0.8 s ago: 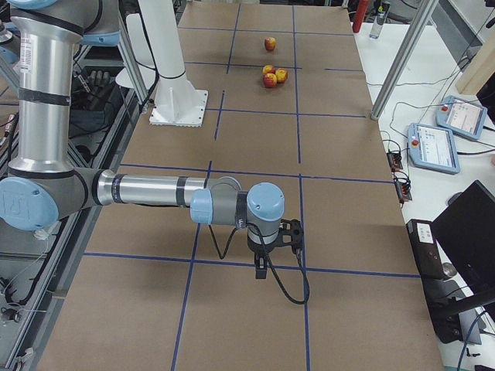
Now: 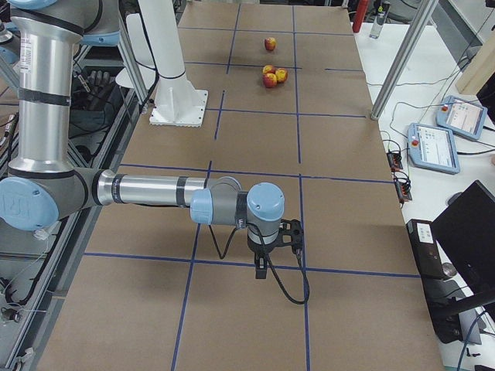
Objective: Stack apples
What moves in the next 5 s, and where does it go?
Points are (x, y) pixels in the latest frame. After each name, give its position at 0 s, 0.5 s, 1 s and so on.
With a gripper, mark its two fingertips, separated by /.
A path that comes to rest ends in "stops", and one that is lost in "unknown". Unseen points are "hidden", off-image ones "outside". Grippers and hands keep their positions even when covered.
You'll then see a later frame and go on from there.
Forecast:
red-yellow apple: (270, 44) (270, 44) (270, 44) (270, 44) (270, 44) (270, 44) (272, 43) (273, 43) (273, 53) (273, 61) (273, 64)
right gripper: outside outside (278, 15)/(278, 12) (274, 36)/(274, 31) (271, 42)/(271, 37) (270, 45)/(270, 40) (272, 45)/(271, 40) (273, 45)/(272, 40) (275, 56)/(271, 51) (277, 64)/(271, 59) (277, 67)/(271, 62)

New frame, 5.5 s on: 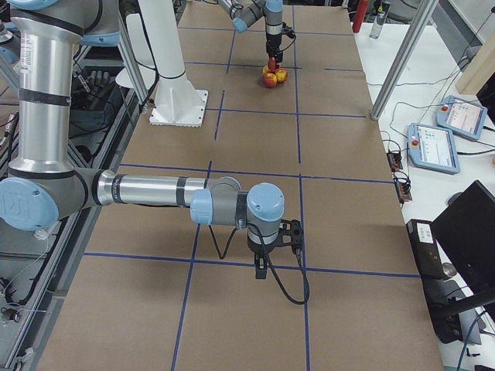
right gripper: (278, 68)/(271, 63) (278, 68)/(271, 63) (279, 67)/(271, 61) (280, 67)/(271, 60) (281, 66)/(271, 59) (291, 40)/(286, 32) (289, 17)/(286, 11) outside outside outside outside

